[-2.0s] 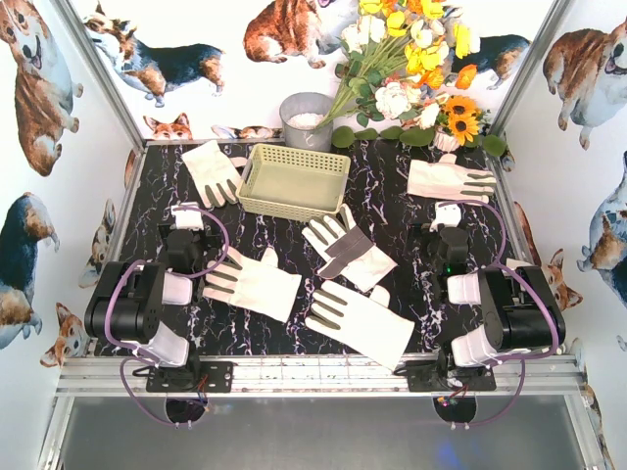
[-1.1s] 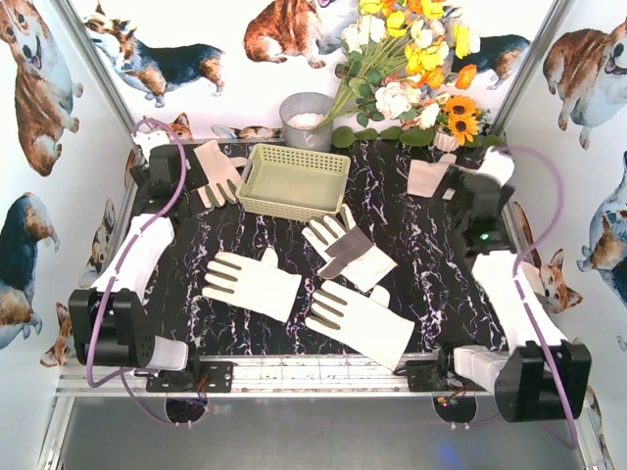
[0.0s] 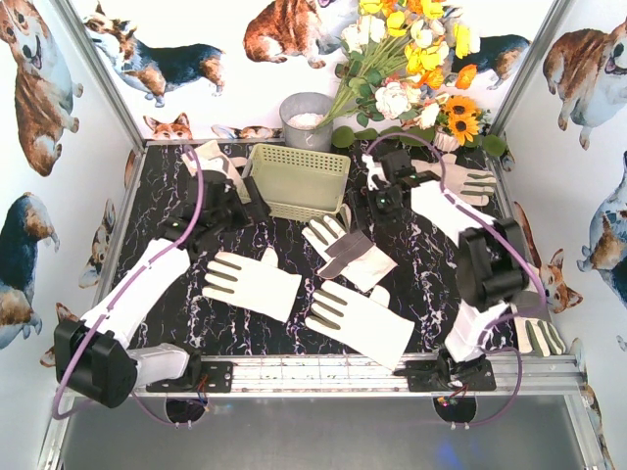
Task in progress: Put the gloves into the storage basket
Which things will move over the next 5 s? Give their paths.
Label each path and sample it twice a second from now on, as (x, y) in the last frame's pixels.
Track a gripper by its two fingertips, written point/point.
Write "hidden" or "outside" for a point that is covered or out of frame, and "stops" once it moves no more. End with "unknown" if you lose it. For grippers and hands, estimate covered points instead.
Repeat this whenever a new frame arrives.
white work glove with grey palm patch: (350, 251) (350, 251) (347, 257) (374, 255) (382, 256) (379, 253) (377, 251) (375, 249) (372, 243) stops
robot's left gripper: (239, 217)/(269, 208) (255, 224)/(285, 214) (261, 226)/(291, 216) (284, 225)/(314, 218) (320, 236)/(342, 234) (325, 256)/(342, 256) (335, 260)/(347, 259) (339, 250)/(343, 250) (336, 244)/(336, 244) (332, 242)/(340, 240) (320, 233)/(337, 231)
robot's right gripper: (351, 230)/(375, 225) (343, 229)/(361, 224) (351, 235)/(354, 234) (382, 229)/(382, 229) (406, 237)/(406, 237) (401, 239)/(401, 239) (401, 238)/(401, 238) (399, 241)/(399, 241) (395, 231)/(395, 231) (392, 230)/(398, 234) (393, 213)/(407, 222)

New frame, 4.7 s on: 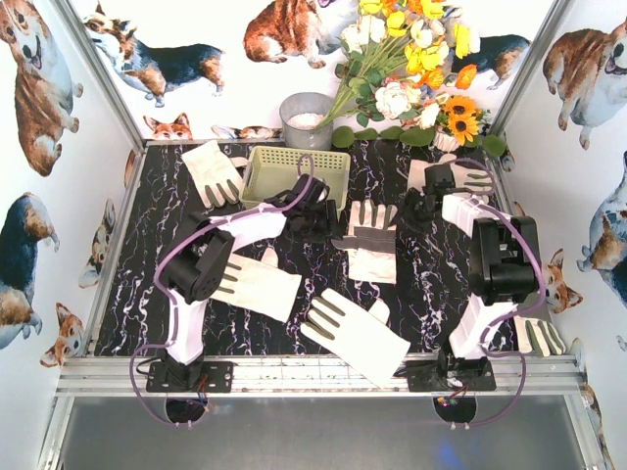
white work glove with olive finger stripes: (214, 173) (214, 173) (214, 173) (214, 173) (214, 173) (213, 174) (204, 178) (193, 185) (203, 194) (250, 199) (280, 203)
robot's left gripper: (328, 240)/(341, 238) (312, 235)/(330, 233) (283, 234)/(306, 230) (215, 214)/(235, 200) (196, 204)/(208, 191) (205, 197)/(211, 190) (207, 195)/(207, 195) (183, 173)/(183, 173) (194, 172)/(194, 172) (257, 177)/(257, 177) (280, 180)/(280, 180)
robot's right gripper: (391, 225)/(402, 232) (395, 210)/(410, 219) (400, 202)/(417, 211) (405, 207)/(424, 215) (409, 205)/(428, 214) (409, 205)/(428, 214) (408, 203)/(426, 212) (385, 196)/(404, 201) (348, 193)/(370, 193) (311, 228)/(331, 212) (302, 221)/(317, 207)

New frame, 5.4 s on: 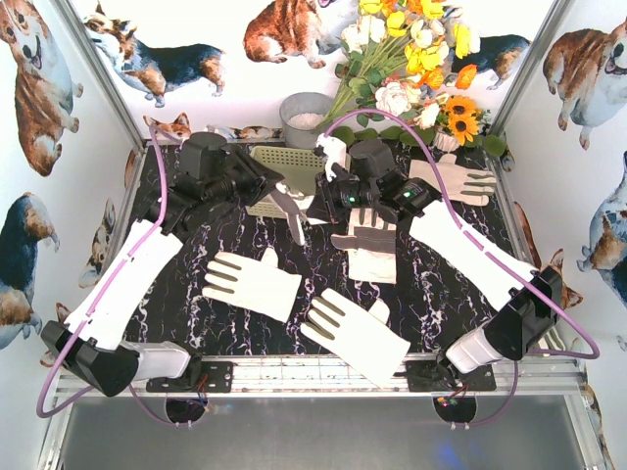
white work glove with olive finger stripes: (292, 204) (335, 181) (352, 191) (350, 196) (346, 200) (326, 193) (345, 195) (352, 191) (359, 196) (377, 208) (381, 233)
robot's left gripper: (278, 182)/(282, 176) (274, 184)/(307, 179) (314, 187)/(348, 210) (325, 192)/(347, 213) (340, 207)/(340, 207) (331, 196)/(331, 196) (348, 193)/(348, 193) (354, 190)/(354, 190) (351, 190)/(351, 190) (362, 193)/(362, 193) (378, 221)/(378, 221)
robot's right gripper: (307, 212)/(307, 211) (338, 186)/(338, 186) (350, 181)/(351, 181) (345, 186)/(345, 186) (344, 178)/(356, 187) (365, 181)/(386, 183) (358, 186)/(368, 189) (360, 175)/(357, 184) (358, 175)/(358, 175) (388, 196)/(389, 196) (403, 225)/(403, 225)

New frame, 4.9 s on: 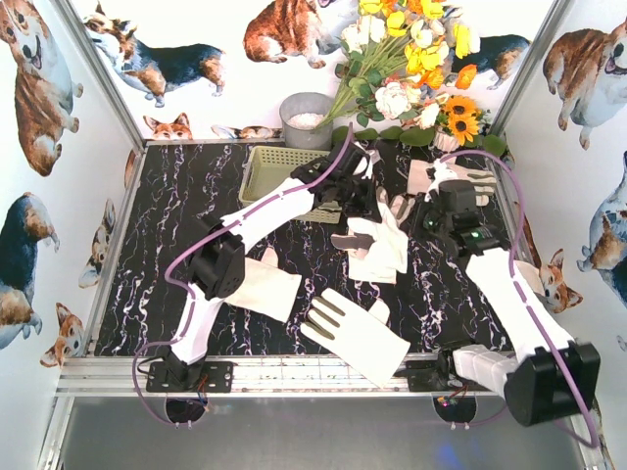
white work glove with olive finger stripes: (382, 233) (377, 231) (375, 249) (375, 249) (375, 248) (376, 245) (375, 239) (373, 238) stops
robot's left gripper: (380, 219)/(380, 219) (366, 220)/(371, 220) (328, 231)/(344, 231) (334, 253)/(340, 251) (337, 258)/(340, 257) (339, 250)/(339, 250) (336, 232)/(336, 232) (333, 232)/(333, 232) (333, 238)/(333, 238) (325, 239)/(332, 238) (335, 236)/(349, 236)
robot's right gripper: (404, 224)/(404, 224) (397, 227)/(397, 227) (395, 249)/(396, 249) (396, 248)/(396, 248) (396, 247)/(396, 247) (398, 238)/(398, 238) (398, 232)/(398, 232) (395, 229)/(395, 229) (394, 238)/(394, 238) (388, 243)/(403, 243) (393, 232)/(414, 237)

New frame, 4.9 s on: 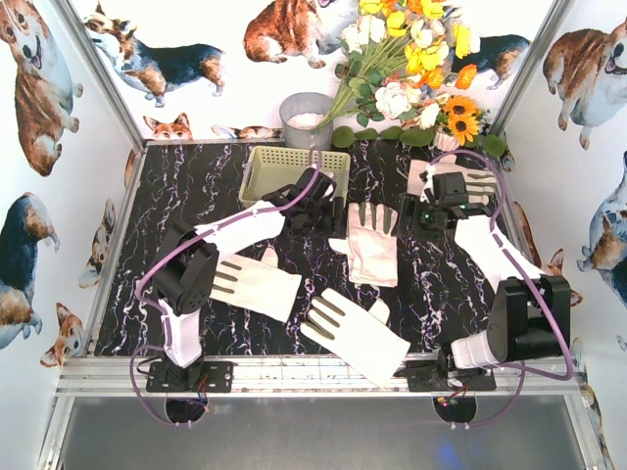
white work glove with grey palm patch: (371, 245) (371, 245) (370, 245) (365, 249) (365, 248) (365, 247) (370, 246) (377, 235) (357, 207) (347, 203) (345, 204)
white work glove with olive finger stripes: (371, 243) (371, 243) (371, 244) (365, 247) (365, 245) (365, 245) (370, 244) (377, 233) (357, 205) (347, 201) (345, 202)
robot's left gripper: (330, 236)/(344, 236) (349, 243)/(357, 243) (349, 249)/(351, 249) (344, 256)/(344, 256) (345, 251)/(345, 251) (346, 250)/(346, 250) (335, 251)/(346, 249) (320, 221)/(343, 217) (322, 198)/(340, 197) (326, 186)/(337, 189) (332, 195)/(337, 197)
robot's right gripper: (393, 233)/(414, 236) (393, 231)/(411, 240) (391, 237)/(406, 248) (381, 242)/(394, 253) (376, 243)/(388, 253) (371, 246)/(379, 253) (380, 250)/(380, 251) (383, 233)/(384, 233) (362, 209)/(362, 209) (353, 203)/(353, 203) (350, 204)/(351, 204)

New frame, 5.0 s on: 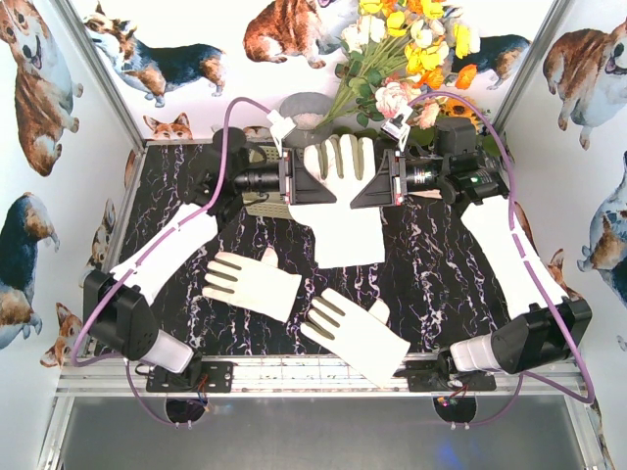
white work glove with grey palm patch: (345, 204) (340, 204) (336, 204) (327, 199) (310, 185) (298, 175) (302, 171) (300, 181) (299, 190) stops
white work glove with olive finger stripes: (345, 202) (340, 202) (336, 202) (327, 196) (311, 177) (299, 166) (303, 162) (301, 173) (299, 183) stops
robot's left gripper: (332, 197)/(336, 198) (337, 201)/(337, 201) (333, 204)/(333, 204) (317, 196)/(317, 196) (299, 174)/(299, 174) (292, 168)/(292, 168) (300, 161)/(301, 160) (297, 176)/(297, 176) (295, 188)/(295, 187) (298, 183)/(298, 183) (291, 194)/(299, 178)
robot's right gripper: (350, 204)/(350, 204) (348, 205)/(348, 205) (349, 203)/(355, 201) (347, 180)/(370, 176) (358, 175)/(385, 171) (360, 165)/(388, 165) stops

